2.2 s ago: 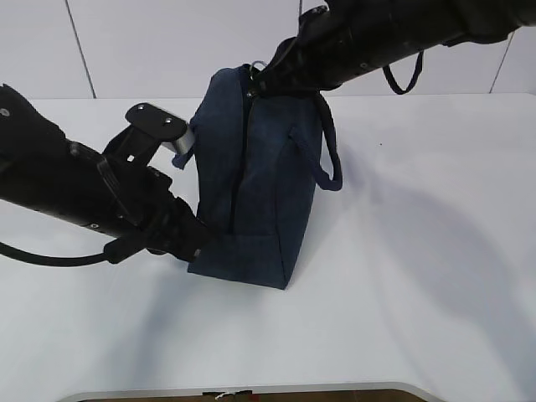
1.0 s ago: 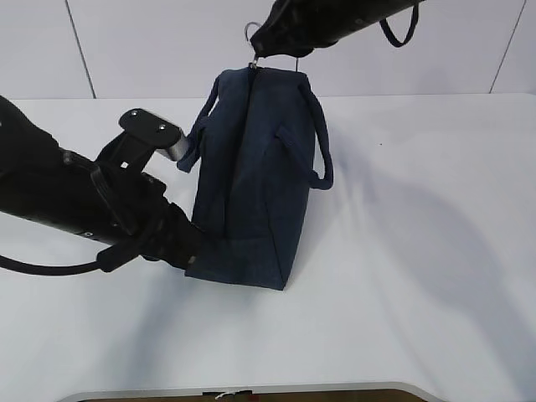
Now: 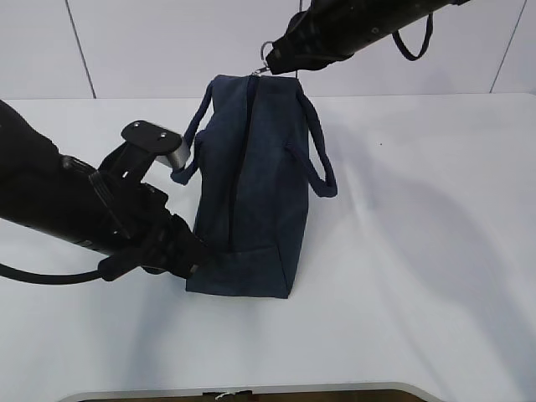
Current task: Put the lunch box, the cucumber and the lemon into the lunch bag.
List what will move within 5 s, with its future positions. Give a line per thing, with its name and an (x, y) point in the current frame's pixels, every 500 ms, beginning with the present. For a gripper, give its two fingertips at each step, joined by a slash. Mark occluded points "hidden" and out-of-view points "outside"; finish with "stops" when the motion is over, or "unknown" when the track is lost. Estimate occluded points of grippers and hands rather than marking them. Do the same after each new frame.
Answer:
navy blue lunch bag: (251, 185) (254, 185) (252, 187) (253, 190) (254, 191) (255, 192) (256, 192) (257, 192) (249, 195) (246, 198) (245, 200)
robot's left gripper: (212, 261)/(212, 261) (212, 261)/(212, 262) (212, 262)/(213, 262) (219, 269)/(221, 270) (187, 224)/(210, 230) (159, 140)/(186, 124) (192, 120)/(216, 101) (215, 134)/(236, 116) (217, 144)/(217, 144) (207, 154)/(207, 154) (218, 166)/(218, 166)
robot's right gripper: (274, 68)/(275, 68) (277, 65)/(277, 65) (271, 62)/(272, 62) (270, 78)/(270, 78) (270, 86)/(270, 86) (271, 90)/(271, 90) (272, 92)/(272, 92) (272, 93)/(272, 93) (271, 95)/(272, 95) (267, 72)/(267, 72) (271, 66)/(271, 66)

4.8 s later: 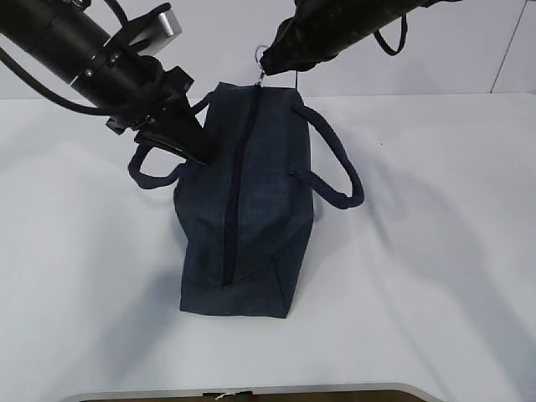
navy blue lunch bag: (245, 199) (245, 202) (244, 205) (242, 208) (242, 210) (241, 213) (243, 211) (240, 210) (233, 210) (225, 214) (223, 217)
robot's left gripper: (215, 162)/(215, 162) (218, 167)/(218, 167) (215, 168)/(215, 168) (213, 170)/(213, 170) (211, 174)/(211, 174) (209, 176)/(212, 176) (205, 148)/(220, 145) (207, 109)/(229, 103) (225, 119)/(246, 111) (239, 125)/(240, 124) (237, 134)/(238, 133)
robot's right gripper: (270, 68)/(271, 68) (269, 74)/(269, 74) (264, 86)/(264, 85) (266, 98)/(266, 98) (265, 98)/(265, 98) (278, 91)/(278, 91) (282, 102)/(282, 102) (285, 103)/(285, 103) (288, 110)/(288, 110) (287, 111)/(287, 111) (288, 95)/(288, 94)

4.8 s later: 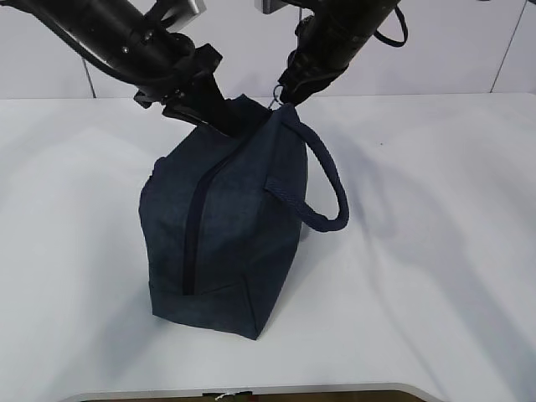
robot's left gripper: (238, 132)/(239, 132) (237, 133)/(238, 133) (240, 136)/(241, 136) (240, 137)/(241, 137) (240, 138)/(241, 138) (240, 140)/(240, 139) (240, 140)/(240, 140) (236, 142)/(237, 142) (233, 144)/(234, 143) (231, 145)/(233, 144) (228, 146)/(231, 145)
robot's right gripper: (290, 103)/(290, 103) (289, 95)/(289, 94) (285, 122)/(286, 122) (286, 125)/(286, 125) (287, 120)/(289, 119) (283, 107)/(298, 94) (302, 72)/(320, 59) (317, 21)/(342, 12) (332, 18)/(363, 16) (383, 81)/(415, 75) (384, 161)/(412, 144)

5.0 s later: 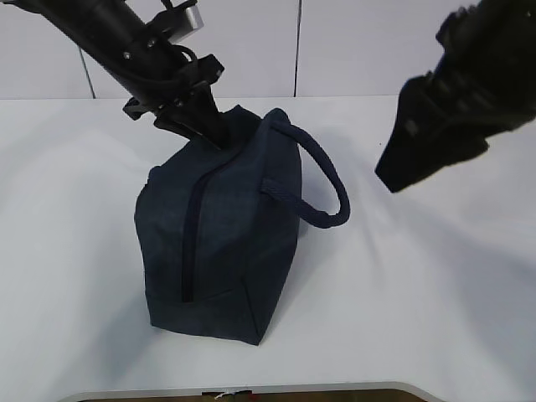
robot's left gripper: (226, 147)/(231, 146) (193, 150)/(210, 148) (139, 108)/(172, 109) (106, 66)/(142, 69) outside outside outside stops
robot's right gripper: (386, 173)/(414, 156) (427, 220)/(461, 205) (441, 208)/(477, 194) (486, 177)/(519, 156) (498, 170)/(530, 149) outside outside stops

